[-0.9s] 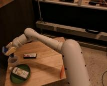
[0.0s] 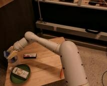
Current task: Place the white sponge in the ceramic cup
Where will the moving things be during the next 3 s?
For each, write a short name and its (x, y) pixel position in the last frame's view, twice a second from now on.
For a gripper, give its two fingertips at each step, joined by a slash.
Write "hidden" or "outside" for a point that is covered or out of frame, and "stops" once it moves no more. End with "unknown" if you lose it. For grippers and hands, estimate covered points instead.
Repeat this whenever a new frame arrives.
blue sponge: (9, 56) (10, 56) (10, 57) (10, 57) (10, 57) (11, 57) (11, 58)
robot's right gripper: (7, 56)/(6, 55) (7, 56)/(7, 56) (7, 55)/(7, 55) (7, 56)/(7, 55) (8, 56)/(7, 56) (8, 57)/(8, 56) (9, 60)/(8, 55)

